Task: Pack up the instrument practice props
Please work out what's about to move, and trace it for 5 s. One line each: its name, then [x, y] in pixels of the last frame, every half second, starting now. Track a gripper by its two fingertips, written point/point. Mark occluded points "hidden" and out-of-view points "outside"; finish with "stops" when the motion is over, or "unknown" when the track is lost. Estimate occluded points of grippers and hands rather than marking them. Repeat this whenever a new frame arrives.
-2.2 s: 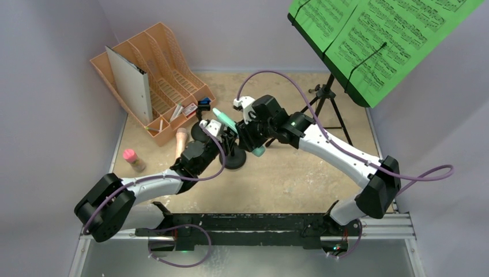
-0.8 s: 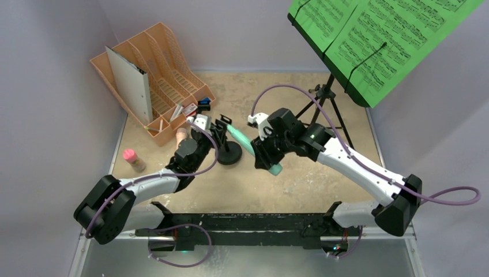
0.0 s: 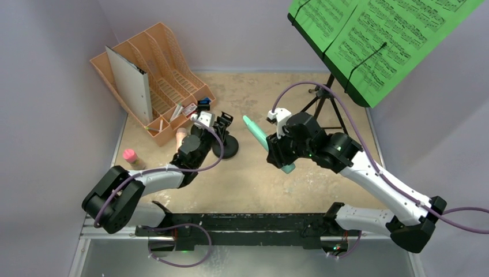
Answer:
mint green toy microphone: [269, 145] [270, 139] [270, 138] [270, 138] [268, 137] [263, 139] [257, 143] [253, 150] [250, 152] [249, 149] [245, 139]
black desktop microphone stand: [225, 138] [228, 130] [228, 112] [225, 109] stops
robot's left gripper: [221, 121]/[226, 123] [223, 112]/[229, 113] [223, 95]/[229, 96] [221, 88]/[233, 92] [209, 92]/[224, 100] [228, 115]/[239, 133] [240, 124]/[246, 142] [247, 136]/[248, 150] [248, 141]/[248, 148] [243, 138]/[244, 144] [241, 130]/[246, 137]
robot's right gripper: [268, 159]/[276, 152] [269, 153]/[277, 146] [269, 153]/[277, 146] [269, 152]/[278, 145] [267, 149]/[276, 143] [263, 152]/[271, 145] [259, 155]/[266, 148] [255, 162]/[262, 155] [253, 167]/[258, 159] [255, 153]/[267, 138] [272, 130]/[294, 117]

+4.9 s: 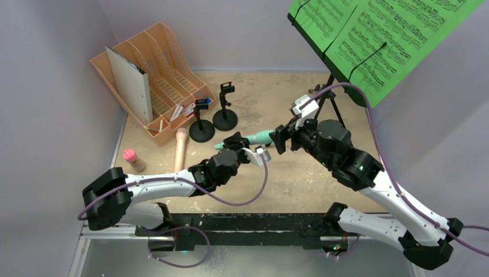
mint green toy microphone: [246, 141] [235, 132] [201, 137] [180, 145] [186, 152] [189, 153] [185, 154] stops
peach toy microphone: [180, 155] [180, 155] [180, 155] [180, 155] [180, 155] [180, 155] [175, 160] [171, 162] stops
robot's left gripper: [240, 132]/[244, 139] [224, 132]/[231, 138] [198, 140]/[206, 142] [176, 145]/[185, 144] [184, 157]/[192, 156] [189, 159]/[196, 159] [180, 159]/[188, 158] [178, 161]/[188, 159] [173, 157]/[183, 154] [175, 142]/[191, 138] [158, 128]/[182, 125]
robot's right gripper: [270, 132]/[291, 119] [272, 128]/[296, 118] [280, 125]/[304, 117] [286, 126]/[308, 117] [290, 128]/[311, 117] [289, 128]/[311, 118] [286, 128]/[308, 118] [285, 129]/[306, 118] [284, 129]/[305, 118] [281, 125]/[304, 117] [293, 121]/[318, 121]

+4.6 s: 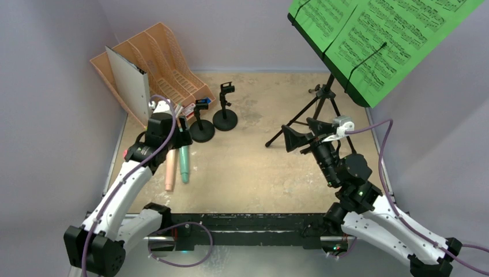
black tripod music stand: [345, 67] [345, 67] [345, 67] [345, 67] [345, 67] [345, 67] [334, 66] [319, 65] [328, 68] stops
green sheet music page: [327, 15] [327, 15] [327, 15] [327, 15] [327, 15] [327, 15] [308, 17] [286, 20] [299, 23] stops
green sheet music page: [397, 37] [397, 37] [397, 37] [397, 37] [397, 37] [397, 37] [380, 37] [358, 37] [385, 41] [392, 41] [392, 41]
robot's left gripper: [172, 139]/[190, 135] [159, 130]/[183, 127] [161, 130]/[186, 130] [162, 130]/[187, 132] [161, 130]/[187, 132] [161, 130]/[186, 132] [162, 130]/[187, 132] [162, 130]/[187, 132] [171, 128]/[195, 132] [223, 125]/[240, 132] [261, 133]/[277, 144]
robot's right gripper: [283, 124]/[306, 117] [295, 120]/[320, 121] [316, 100]/[342, 105] [322, 87]/[346, 91] [328, 72]/[348, 75] [329, 72]/[335, 72] [319, 72]/[324, 71] [298, 74]/[302, 72] [309, 82]/[313, 80] [305, 83]/[308, 80] [304, 83]/[307, 81]

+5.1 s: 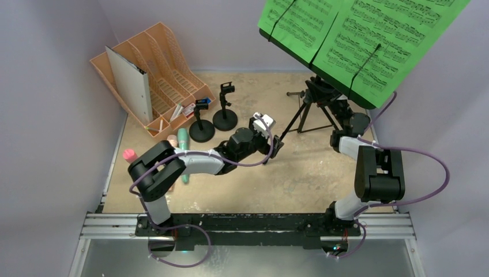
black tripod music stand: [329, 68] [322, 68] [315, 68] [308, 67] [310, 68] [310, 68] [310, 68] [308, 68] [304, 66] [304, 64] [303, 62]
green sheet music page: [302, 24] [294, 24] [286, 23] [278, 23] [280, 24] [280, 24] [280, 24] [276, 24] [269, 24] stops
green sheet music page: [392, 41] [380, 41] [369, 42] [357, 42] [361, 42] [361, 42] [361, 42] [357, 41] [352, 39] [354, 35] [355, 32]
robot's left gripper: [268, 131]/[283, 143] [279, 139]/[281, 142] [265, 137]/[267, 139] [260, 138]/[263, 140] [261, 139]/[263, 141] [261, 140]/[264, 141] [261, 140]/[264, 142] [261, 141]/[264, 142] [261, 141]/[264, 143] [271, 141]/[274, 142] [283, 143]/[286, 144]
robot's right gripper: [304, 83]/[307, 80] [303, 82]/[306, 80] [289, 82]/[291, 79] [283, 93]/[289, 84] [294, 104]/[307, 91] [316, 110]/[332, 111] [313, 132]/[322, 137] [310, 130]/[316, 135] [305, 119]/[310, 121] [302, 110]/[307, 112] [303, 107]/[309, 108]

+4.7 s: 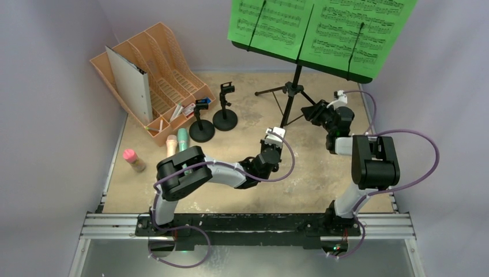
robot's left gripper: [277, 141]/[280, 142] [286, 145]/[289, 146] [286, 145]/[295, 148] [283, 135]/[297, 141] [262, 117]/[278, 124] [240, 107]/[258, 112] [218, 76]/[238, 80] [211, 47]/[230, 51] [225, 39]/[237, 43] [228, 38]/[239, 43] [229, 36]/[239, 42]
robot's right gripper: [303, 108]/[308, 110] [301, 107]/[307, 108] [293, 105]/[298, 105] [295, 103]/[309, 103] [313, 103]/[331, 108] [296, 127]/[312, 123] [271, 117]/[287, 108] [263, 105]/[277, 93] [257, 87]/[270, 74] [248, 63]/[262, 54] [247, 51]/[261, 42]

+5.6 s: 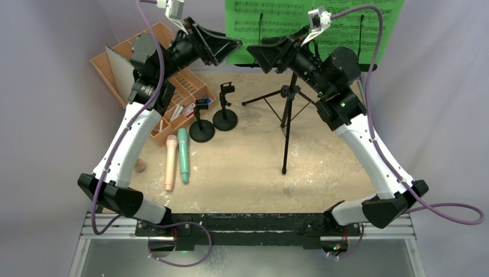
green sheet music page: [268, 29] [268, 29] [266, 29] [262, 29] [245, 30] [221, 31] [198, 33] [185, 48] [201, 94] [211, 137] [222, 162]
robot's left gripper: [233, 36]/[240, 40] [237, 37]/[241, 39] [239, 38]/[240, 39] [236, 38]/[236, 38] [221, 41]/[222, 41] [196, 42]/[197, 42] [174, 48]/[175, 47] [150, 58]/[151, 58] [160, 84]/[161, 84] [188, 116]/[189, 116] [201, 156]/[202, 156]
robot's right gripper: [249, 45]/[262, 38] [251, 38]/[260, 33] [257, 34]/[260, 32] [259, 32]/[259, 32] [261, 31]/[261, 31] [261, 31]/[262, 31] [262, 31]/[262, 31] [259, 27]/[259, 27] [259, 37]/[271, 32] [273, 71]/[295, 50] [263, 112]/[278, 89]

